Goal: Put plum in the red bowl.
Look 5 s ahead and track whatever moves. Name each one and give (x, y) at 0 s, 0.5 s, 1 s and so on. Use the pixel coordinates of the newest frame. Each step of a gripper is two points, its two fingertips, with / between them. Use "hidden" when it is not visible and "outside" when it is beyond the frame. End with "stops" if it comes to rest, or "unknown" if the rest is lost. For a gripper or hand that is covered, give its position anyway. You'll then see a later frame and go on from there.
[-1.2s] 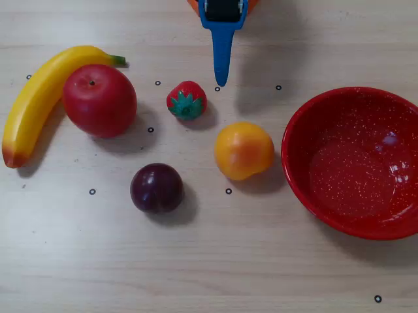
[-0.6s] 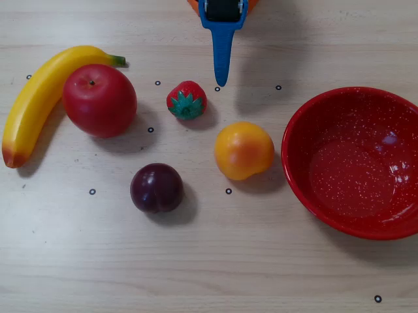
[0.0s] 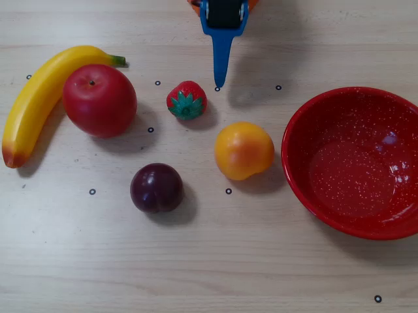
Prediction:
blue robot gripper: (219, 86)/(220, 81) (211, 63)/(212, 59) (185, 122)/(188, 100) (159, 181)/(164, 142) (143, 219)/(152, 160) (146, 236)/(154, 166) (147, 246)/(155, 170) (146, 252)/(154, 172) (146, 253)/(154, 173) (149, 247)/(155, 173) (151, 240)/(156, 173)

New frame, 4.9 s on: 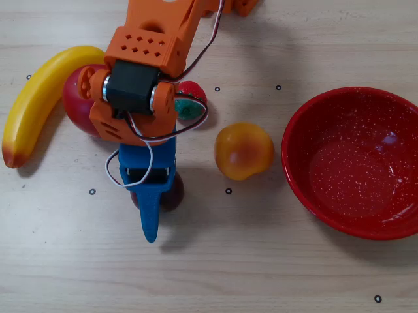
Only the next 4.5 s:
dark purple plum: (157, 188) (157, 187) (159, 172) (222, 135) (320, 98) (340, 138) (347, 172) (352, 151) (344, 150) (348, 146)
blue robot gripper: (151, 242)/(155, 173) (153, 231)/(156, 173) (157, 212)/(158, 159) (229, 177)/(218, 125) (340, 139)/(302, 92) (404, 156)/(339, 109) (369, 139)/(333, 117) (287, 105)/(281, 102) (237, 95)/(236, 90) (222, 91)/(222, 86)

